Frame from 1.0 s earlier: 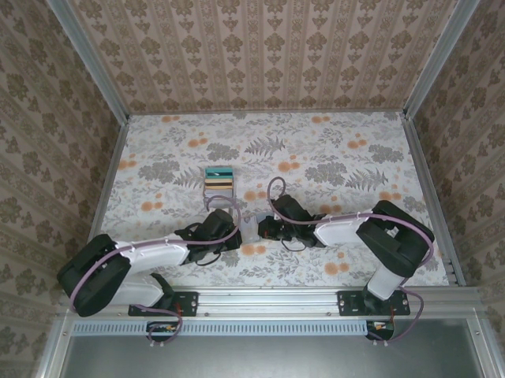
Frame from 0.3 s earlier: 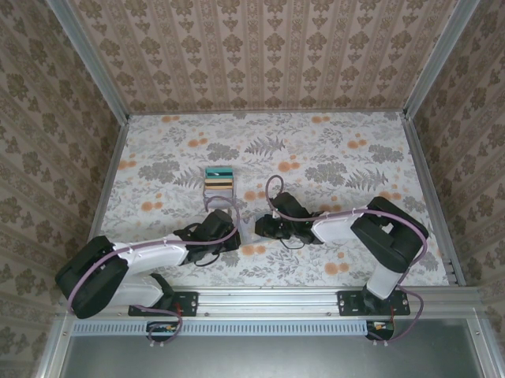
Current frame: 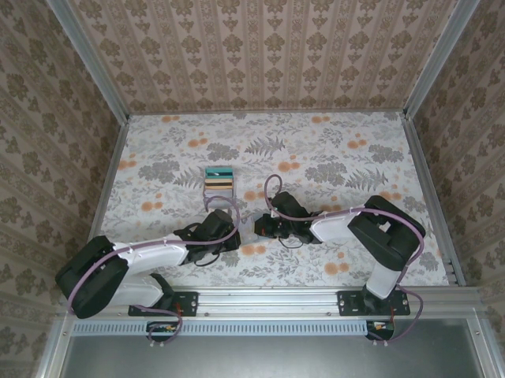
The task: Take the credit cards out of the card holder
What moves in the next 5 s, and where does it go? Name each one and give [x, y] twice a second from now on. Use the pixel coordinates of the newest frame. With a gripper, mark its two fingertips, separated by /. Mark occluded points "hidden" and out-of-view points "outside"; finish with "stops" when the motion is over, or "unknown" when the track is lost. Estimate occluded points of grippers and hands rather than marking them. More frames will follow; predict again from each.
white credit card: [250, 229] [266, 225] [271, 216] [252, 195] hidden [216, 182] [219, 193] stops
robot's left gripper: [237, 238]/[237, 238] [237, 239]/[237, 239] [235, 235]/[235, 235] [211, 228]/[226, 226] [178, 238]/[201, 231] [173, 243]/[198, 235] stops
robot's right gripper: [255, 229]/[255, 229] [271, 224]/[272, 224] [277, 216]/[278, 216] [262, 196]/[263, 196] [233, 185]/[234, 185] [221, 182]/[221, 181] [224, 190]/[224, 190] [223, 192]/[223, 192] [222, 190]/[222, 190] [220, 187]/[220, 187] [221, 186]/[221, 185]

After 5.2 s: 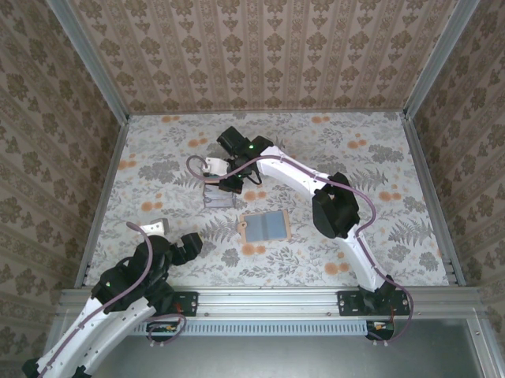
robot's left gripper: [171, 244]/[196, 236] [171, 244]/[196, 236] [176, 241]/[199, 235] [201, 237]/[218, 232] [239, 235]/[239, 235] [248, 236]/[248, 236] [260, 233]/[260, 233] [247, 224]/[255, 224] [180, 217]/[208, 209] [141, 207]/[172, 198] [133, 202]/[160, 194]
robot's right gripper: [222, 187]/[222, 187] [223, 193]/[224, 187] [231, 187]/[235, 181] [265, 206]/[272, 202] [284, 222]/[285, 221] [289, 230]/[289, 230] [287, 229]/[288, 229] [288, 226]/[291, 225] [301, 202]/[329, 201] [335, 183]/[366, 185] [347, 179]/[377, 183]

